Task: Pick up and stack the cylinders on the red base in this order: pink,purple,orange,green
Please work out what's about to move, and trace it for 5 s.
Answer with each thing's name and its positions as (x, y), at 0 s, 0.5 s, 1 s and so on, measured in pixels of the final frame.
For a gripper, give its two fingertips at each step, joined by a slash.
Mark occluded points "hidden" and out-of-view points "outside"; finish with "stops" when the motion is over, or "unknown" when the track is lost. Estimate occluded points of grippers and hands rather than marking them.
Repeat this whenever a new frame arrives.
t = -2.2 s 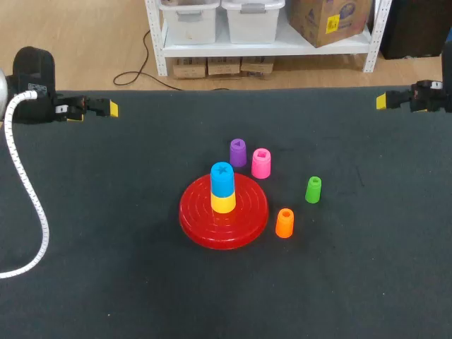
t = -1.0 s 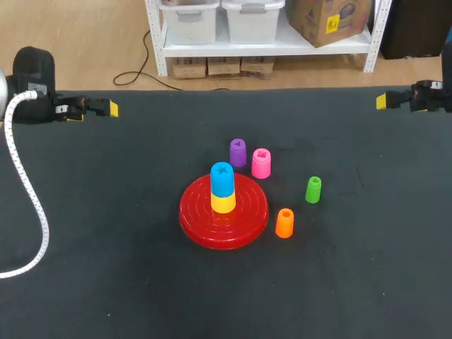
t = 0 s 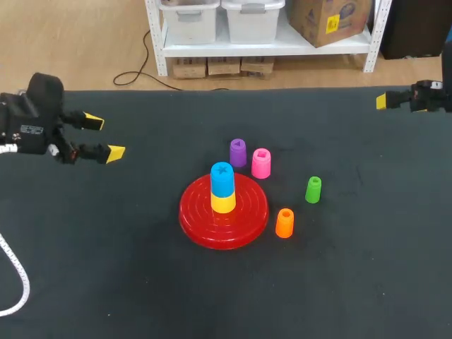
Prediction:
robot's left gripper: (102, 126)/(121, 152) (114, 130)/(121, 157) (108, 132)/(114, 161) stops
robot's right gripper: (379, 105)/(411, 107) (379, 105)/(411, 107) (379, 105)/(411, 107) (379, 105)/(411, 107) (379, 105)/(411, 107) (379, 105)/(411, 107) (377, 106)/(408, 107) (292, 101)/(323, 88) (260, 138)/(288, 115) (260, 157)/(286, 133) (256, 159)/(276, 139)

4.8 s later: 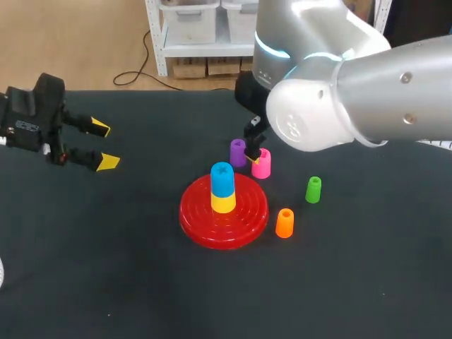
pink cylinder: (261, 163) (261, 163) (260, 163) (259, 162) (250, 144) (240, 134) (226, 156) (224, 163) (223, 165) stops
robot's right gripper: (256, 160)/(282, 136) (256, 161)/(272, 143) (258, 160)/(269, 148) (256, 157)/(265, 148) (253, 136)/(262, 126) (235, 125)/(242, 112) (225, 152)/(230, 138) (222, 157)/(227, 143) (219, 158)/(223, 144) (219, 163)/(223, 149) (212, 148)/(222, 122)

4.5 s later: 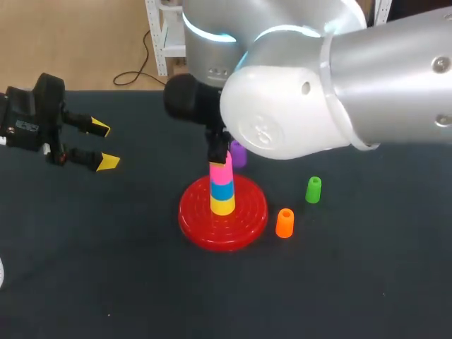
purple cylinder: (238, 153) (238, 153) (238, 153) (238, 153) (238, 153) (238, 153) (237, 152) (235, 148) (231, 127) (233, 106) (234, 106)
robot's right gripper: (219, 163)/(223, 149) (212, 148)/(222, 122) (227, 122)/(251, 93) (232, 143)/(254, 116) (232, 145)/(253, 123) (232, 150)/(249, 132) (235, 151)/(247, 139) (233, 145)/(241, 137) (230, 121)/(237, 112) (235, 99)/(241, 89) (237, 100)/(243, 90)

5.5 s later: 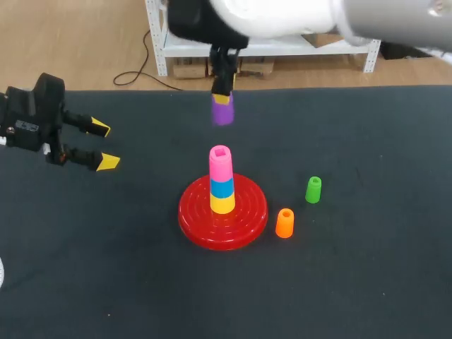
purple cylinder: (222, 108) (222, 120) (221, 132) (220, 143) stops
robot's right gripper: (224, 100)/(227, 88) (220, 120)/(223, 107) (222, 135)/(224, 122) (221, 138)/(222, 125) (220, 141)/(221, 129) (219, 140)/(221, 127) (256, 144)/(254, 104) (297, 202)/(290, 160) (293, 205)/(287, 162) (295, 222)/(288, 180) (291, 231)/(288, 193)

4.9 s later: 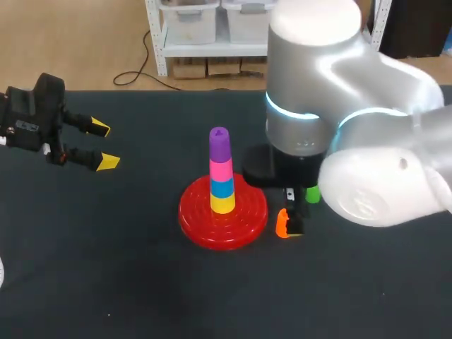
orange cylinder: (285, 223) (285, 218) (286, 213) (286, 197) (272, 140) (230, 112) (225, 115) (219, 119) stops
robot's right gripper: (293, 232)/(289, 193) (289, 224)/(286, 198) (289, 222)/(287, 208) (290, 194)/(288, 183) (276, 135)/(273, 122) (234, 106)/(230, 93) (220, 113)/(217, 101) (218, 116)/(216, 104) (219, 115)/(216, 103) (217, 112)/(215, 101) (220, 116)/(218, 105)

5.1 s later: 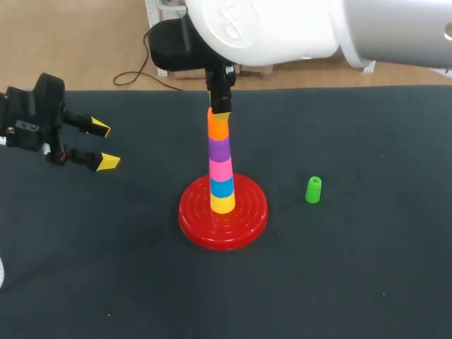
green cylinder: (314, 190) (314, 190) (314, 190) (314, 190) (314, 190) (314, 190) (314, 190) (314, 190) (314, 190) (314, 164) (279, 100)
robot's right gripper: (220, 117)/(218, 105) (220, 118)/(218, 107) (219, 121)/(217, 110) (225, 107)/(221, 87) (302, 139)/(303, 103) (327, 190)/(329, 158) (318, 200)/(321, 168) (314, 190)/(318, 171) (314, 186)/(315, 177) (314, 157)/(315, 149) (277, 92)/(276, 82)

